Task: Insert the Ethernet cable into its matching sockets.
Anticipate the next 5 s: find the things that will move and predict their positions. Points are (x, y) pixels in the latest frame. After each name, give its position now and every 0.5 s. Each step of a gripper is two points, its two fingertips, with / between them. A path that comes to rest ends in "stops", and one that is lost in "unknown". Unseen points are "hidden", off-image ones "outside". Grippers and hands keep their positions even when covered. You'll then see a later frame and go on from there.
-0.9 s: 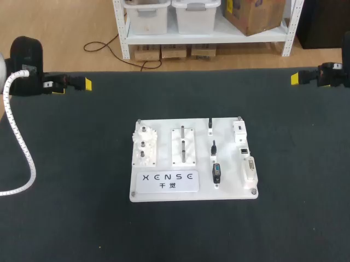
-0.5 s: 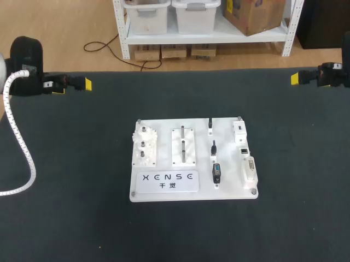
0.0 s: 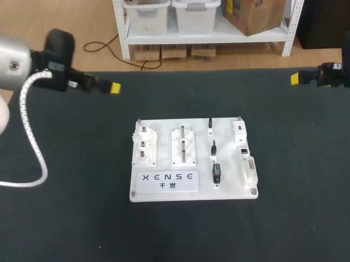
robot's left gripper: (96, 81)/(117, 89) (139, 95)/(149, 115) (160, 111)/(157, 138) (163, 124)/(164, 150) (166, 127)/(166, 152) stops
robot's right gripper: (293, 82)/(318, 83) (293, 82)/(318, 83) (293, 82)/(318, 83) (293, 82)/(318, 83) (293, 82)/(317, 83) (255, 96)/(280, 95) (217, 121)/(249, 117) (205, 136)/(239, 133) (199, 144)/(232, 142) (201, 150)/(229, 147) (213, 149)/(217, 149)

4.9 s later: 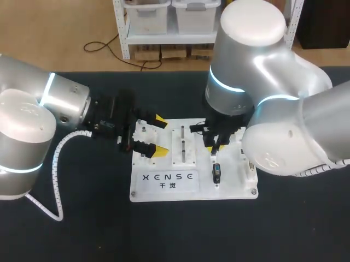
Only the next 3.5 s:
black Ethernet plug: (214, 149) (217, 142) (234, 140) (246, 141) (247, 142) stops
robot's right gripper: (211, 149)/(219, 148) (214, 144)/(219, 143) (231, 140)/(236, 140) (245, 141)/(250, 141) (245, 142)/(250, 142) stops

